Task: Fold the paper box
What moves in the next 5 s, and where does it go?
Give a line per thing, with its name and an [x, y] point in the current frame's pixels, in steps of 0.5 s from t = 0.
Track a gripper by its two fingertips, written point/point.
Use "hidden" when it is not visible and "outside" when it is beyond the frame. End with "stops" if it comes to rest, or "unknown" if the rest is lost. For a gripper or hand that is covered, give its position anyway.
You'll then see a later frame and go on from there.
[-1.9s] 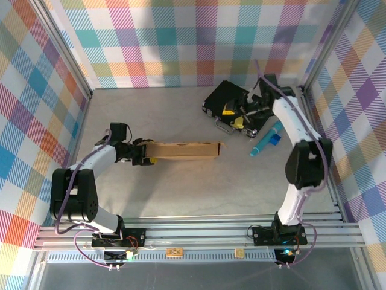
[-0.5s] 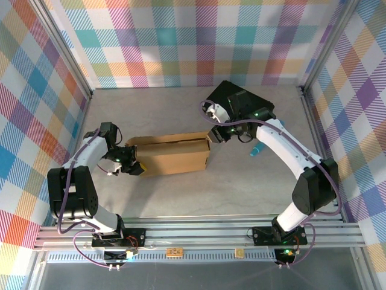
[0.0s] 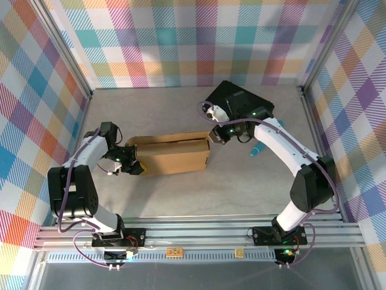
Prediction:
brown cardboard box: [171, 154] [170, 153] [170, 154] [170, 155] [170, 155] [170, 157] [171, 161] [173, 166] [173, 166] [174, 168] [179, 167]
robot's left gripper: [145, 170]/[144, 160] [145, 169]/[143, 160] [145, 170]/[144, 160] [145, 170]/[143, 161] [145, 170]/[143, 161] [145, 170]/[144, 161] [139, 175]/[134, 158] [114, 164]/[115, 155] [122, 145]/[128, 142] [128, 146]/[136, 147] [131, 153]/[139, 154]
robot's right gripper: [210, 137]/[212, 135] [209, 138]/[210, 138] [208, 139]/[208, 139] [207, 139]/[207, 139] [206, 139]/[207, 139] [207, 142]/[207, 142] [203, 139]/[204, 138] [205, 145]/[205, 145] [204, 145]/[205, 145] [206, 145]/[207, 145] [211, 144]/[212, 144]

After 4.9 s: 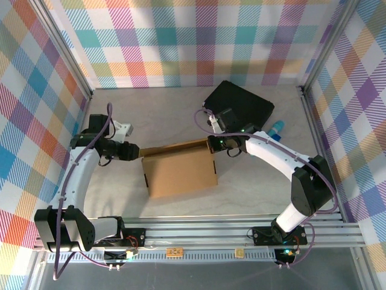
brown cardboard box: [179, 167] [180, 166] [182, 166] [182, 167] [183, 166] [183, 163] [183, 162] [184, 161] [185, 161] [189, 163] [191, 164]
robot's left gripper: [130, 153]/[138, 153] [138, 154]/[145, 155] [141, 150]/[143, 150] [142, 148]/[148, 149] [140, 154]/[147, 154] [145, 153]/[146, 153] [147, 148]/[147, 148] [148, 145]/[148, 145] [149, 145]/[149, 145] [153, 151]/[153, 151] [156, 151]/[156, 151]
robot's right gripper: [210, 144]/[211, 144] [212, 143]/[213, 143] [212, 143]/[213, 143] [213, 143]/[213, 143] [214, 142]/[215, 141] [214, 141]/[215, 141] [215, 139]/[215, 139] [215, 139]/[215, 139] [216, 138]/[216, 138] [218, 138]/[218, 138] [220, 138]/[221, 138]

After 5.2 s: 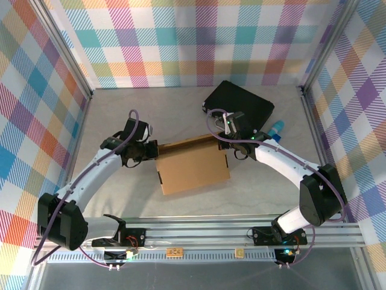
brown cardboard box: [192, 164] [193, 166] [194, 168] [195, 169] [195, 171] [195, 172] [194, 170] [194, 167] [188, 149] [186, 145] [186, 144]
robot's left gripper: [156, 153]/[156, 153] [157, 156]/[157, 156] [159, 155]/[159, 155] [159, 155]/[159, 155] [159, 154]/[159, 154] [158, 155]/[159, 155] [157, 157]/[157, 157] [159, 149]/[159, 149] [155, 134]/[155, 134] [154, 139]/[159, 139] [149, 149]/[162, 143]
robot's right gripper: [220, 138]/[221, 138] [217, 140]/[223, 140] [218, 133]/[231, 136] [215, 141]/[223, 161] [213, 145]/[218, 166] [215, 151]/[218, 164] [214, 152]/[217, 164] [214, 147]/[216, 157] [207, 128]/[209, 138] stops

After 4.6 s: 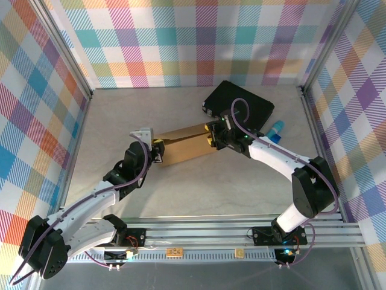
brown cardboard box: [186, 144] [186, 144] [186, 144] [185, 144] [184, 144] [184, 144] [184, 144] [178, 133] [179, 139] [183, 149] [184, 153]
robot's left gripper: [153, 141]/[161, 141] [148, 146]/[159, 137] [155, 148]/[159, 137] [154, 147]/[155, 143] [149, 153]/[152, 143] [152, 154]/[153, 141] [154, 149]/[154, 146] [154, 148]/[154, 145] [154, 147]/[155, 145] [163, 166]/[165, 162] [155, 182]/[163, 172]
robot's right gripper: [206, 128]/[208, 138] [206, 129]/[208, 138] [206, 129]/[208, 138] [206, 129]/[207, 138] [205, 129]/[207, 138] [205, 129]/[207, 138] [205, 129]/[207, 138] [225, 124]/[230, 138] [218, 116]/[225, 129] [229, 125]/[238, 138] [239, 148]/[250, 162]

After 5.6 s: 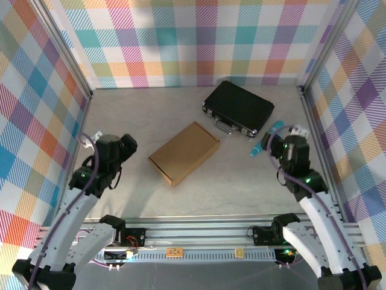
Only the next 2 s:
robot's left gripper: [109, 156]/[128, 140] [107, 163]/[128, 157] [112, 152]/[132, 147] [118, 145]/[138, 141] [118, 145]/[138, 141]
robot's right gripper: [269, 135]/[292, 143] [258, 153]/[280, 153] [256, 140]/[277, 141] stops

